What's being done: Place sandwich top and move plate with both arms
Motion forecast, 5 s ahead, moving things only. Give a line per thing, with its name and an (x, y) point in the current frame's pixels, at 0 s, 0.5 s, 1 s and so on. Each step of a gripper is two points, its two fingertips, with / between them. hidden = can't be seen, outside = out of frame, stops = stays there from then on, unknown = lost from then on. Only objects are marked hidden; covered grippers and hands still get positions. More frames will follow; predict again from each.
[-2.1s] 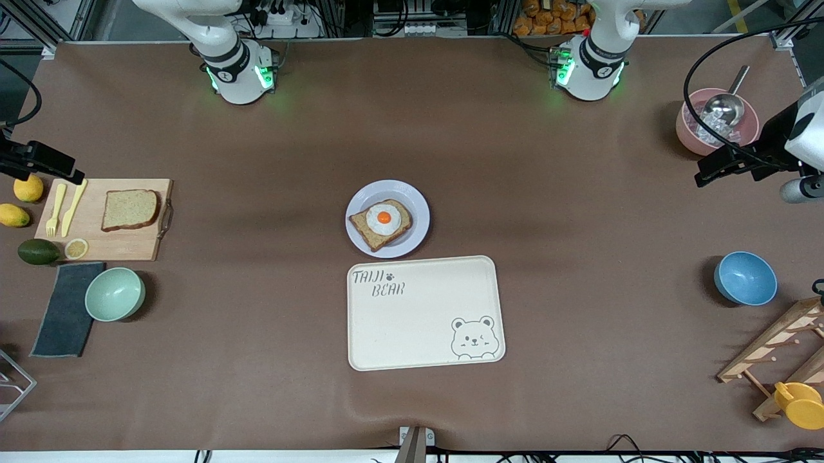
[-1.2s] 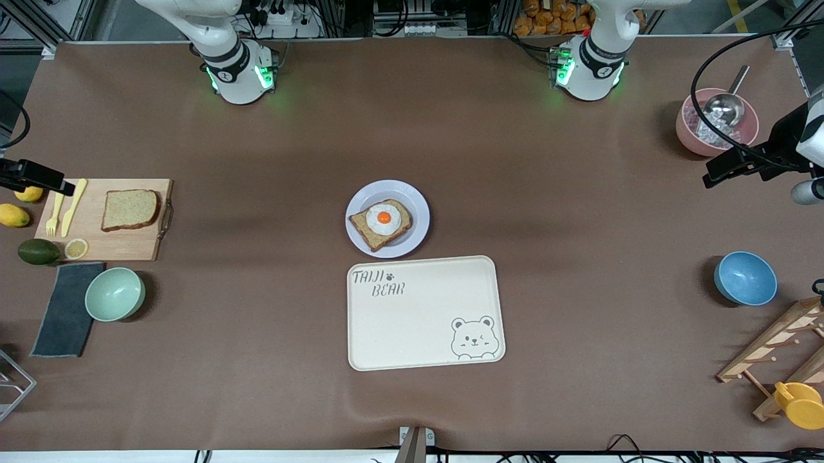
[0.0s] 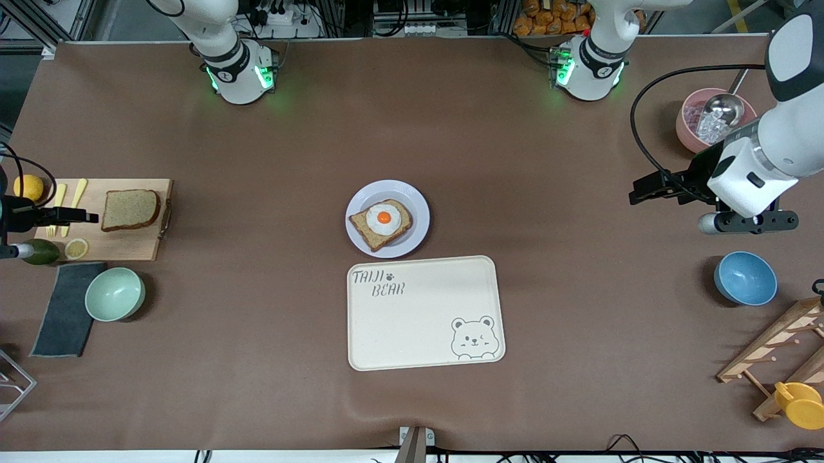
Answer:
plain bread slice: (131, 210) (131, 210) (131, 210) (131, 210) (135, 208) (143, 209) (156, 211) (173, 212) (208, 218) (249, 219) (290, 219)
robot's left gripper: (633, 200)/(677, 199) (638, 203)/(681, 201) (605, 206)/(647, 207) (566, 223)/(607, 226) (526, 233)/(563, 237) (491, 228)/(528, 231) (475, 234)/(509, 234) (466, 234)/(497, 232) (457, 232)/(484, 227) (455, 226)/(480, 224) (456, 221)/(478, 221)
robot's right gripper: (70, 222)/(97, 218) (81, 220)/(101, 216) (92, 223)/(110, 218) (102, 219)/(115, 214) (111, 218)/(112, 217) (115, 218)/(116, 218) (123, 214)/(123, 214) (145, 217)/(145, 217) (179, 224)/(180, 224) (222, 225)/(222, 225) (261, 225)/(261, 225)

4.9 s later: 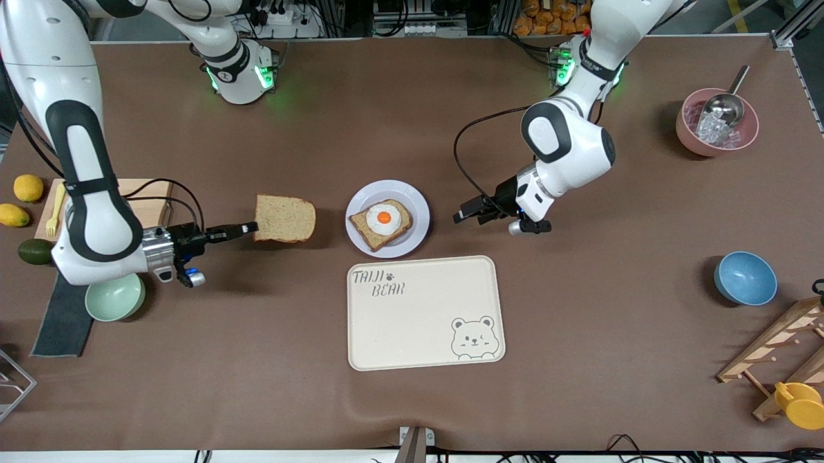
plain bread slice: (285, 219) (321, 221) (349, 215) (370, 212) (384, 214) stops
robot's left gripper: (456, 221)/(478, 221) (457, 222)/(479, 222) (463, 226)/(484, 225) (469, 226)/(490, 225) (471, 224)/(492, 223) (470, 223)/(492, 223) (468, 222)/(489, 221) (466, 222)/(484, 222) (462, 220)/(479, 221) (455, 216)/(470, 219) (448, 211)/(460, 217)
robot's right gripper: (257, 225)/(257, 225) (295, 226)/(295, 226) (325, 219)/(326, 219) (345, 215)/(346, 215) (361, 215)/(362, 215) (357, 216)/(358, 216) (346, 219)/(360, 219) (318, 227)/(334, 228) (235, 243)/(257, 242) (169, 253)/(195, 249) (97, 250)/(133, 244)

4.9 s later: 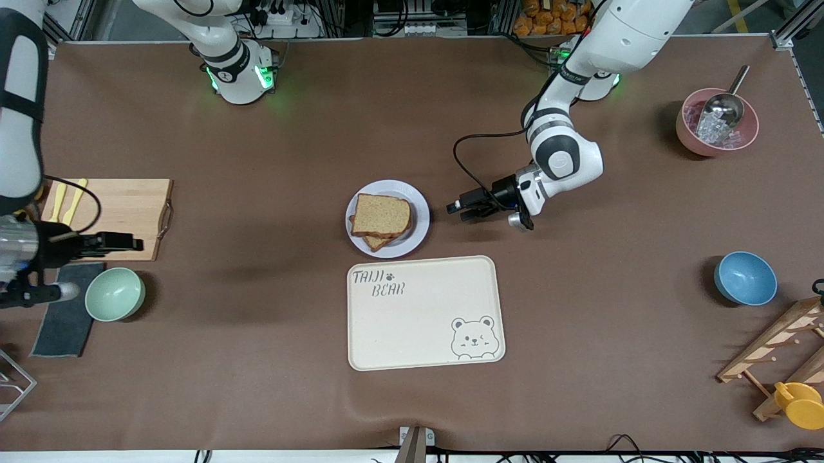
plain bread slice: (381, 216) (381, 216) (381, 216) (381, 216) (381, 216) (380, 216) (374, 213) (367, 211) (363, 210) (369, 226) (381, 259)
round white plate: (388, 219) (388, 219) (388, 219) (388, 219) (388, 219) (387, 218) (380, 217) (374, 216) (369, 217) (376, 232) (387, 264)
bread slice with fried egg: (381, 224) (381, 224) (381, 224) (381, 224) (381, 224) (380, 224) (374, 222) (367, 221) (363, 222) (369, 239) (380, 273)
robot's left gripper: (449, 211)/(461, 218) (442, 206)/(454, 215) (437, 206)/(448, 217) (430, 211)/(438, 221) (419, 212)/(425, 220) (417, 216)/(419, 219) (417, 217)/(417, 218) (410, 217)/(410, 218) (402, 214)/(402, 215) (410, 228)/(410, 229) (425, 258)/(425, 258)
robot's right gripper: (108, 252)/(143, 245) (37, 235)/(84, 227) (25, 211)/(72, 204) (41, 211)/(86, 204) (38, 206)/(85, 199) (42, 204)/(87, 197) (25, 206)/(76, 199) stops

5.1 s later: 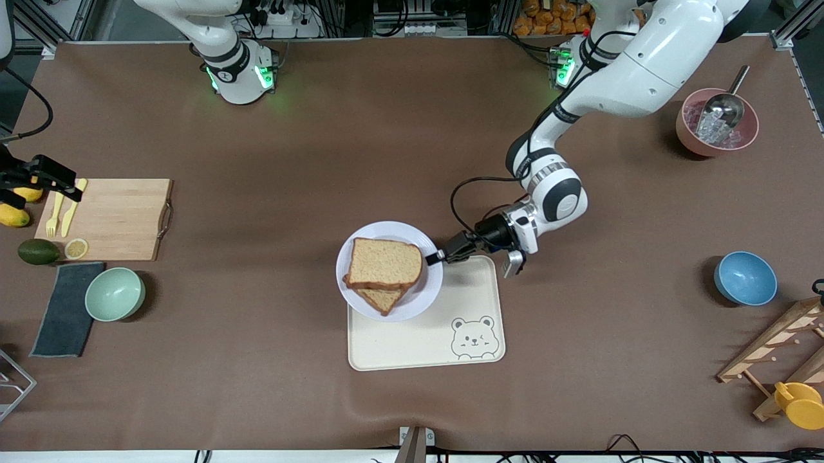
plain bread slice: (384, 265) (405, 280) (427, 296) (444, 307) (450, 306) (456, 304) stops
round white plate: (389, 270) (411, 285) (433, 299) (451, 310) (456, 309) (461, 308) stops
bread slice with fried egg: (382, 279) (405, 293) (427, 307) (444, 317) (449, 316) (455, 316) stops
robot's left gripper: (428, 262)/(428, 263) (452, 284)/(452, 284) (475, 299)/(475, 299) (483, 300)/(484, 301) (485, 299)/(487, 300) (503, 298)/(506, 298) (512, 297)/(518, 294) (540, 293)/(554, 288) (582, 262)/(612, 259) (651, 233)/(696, 232) (696, 201)/(746, 196)
robot's right gripper: (26, 204)/(78, 197) (29, 205)/(81, 198) (28, 209)/(80, 202) (38, 215)/(88, 208) (37, 217)/(87, 210) (32, 209)/(82, 202) stops

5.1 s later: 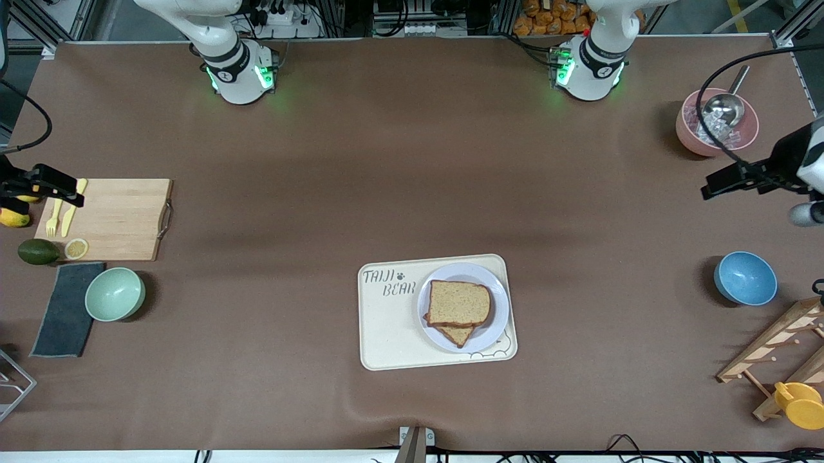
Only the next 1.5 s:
robot's left gripper: (704, 196)/(754, 190) (727, 179)/(779, 172) (725, 171)/(777, 164) (719, 172)/(771, 165)

